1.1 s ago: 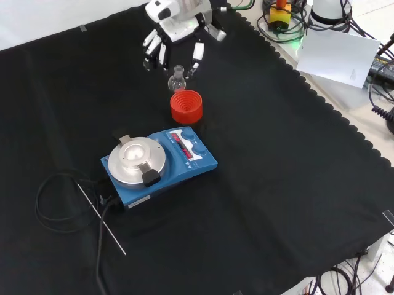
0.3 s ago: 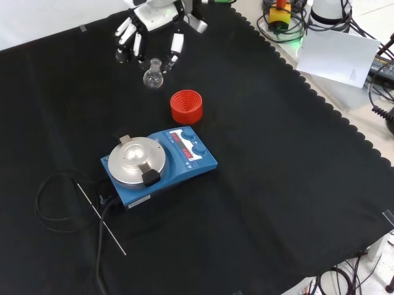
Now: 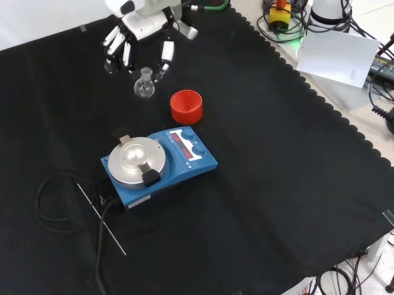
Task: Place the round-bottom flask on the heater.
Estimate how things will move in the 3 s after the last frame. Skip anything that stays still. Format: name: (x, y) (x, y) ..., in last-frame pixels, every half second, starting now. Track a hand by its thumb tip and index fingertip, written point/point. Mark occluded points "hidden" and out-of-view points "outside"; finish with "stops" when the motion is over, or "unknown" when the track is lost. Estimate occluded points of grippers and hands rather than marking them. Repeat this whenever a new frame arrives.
round-bottom glass flask: (145, 85) (135, 106) (130, 126) (130, 140) (132, 147) (134, 148) (135, 149)
white robot hand: (156, 81)/(134, 76) (146, 101)/(123, 99) (141, 121)/(118, 121) (141, 133)/(118, 135) (143, 138)/(121, 142) (147, 139)/(120, 144) (156, 137)/(109, 147)

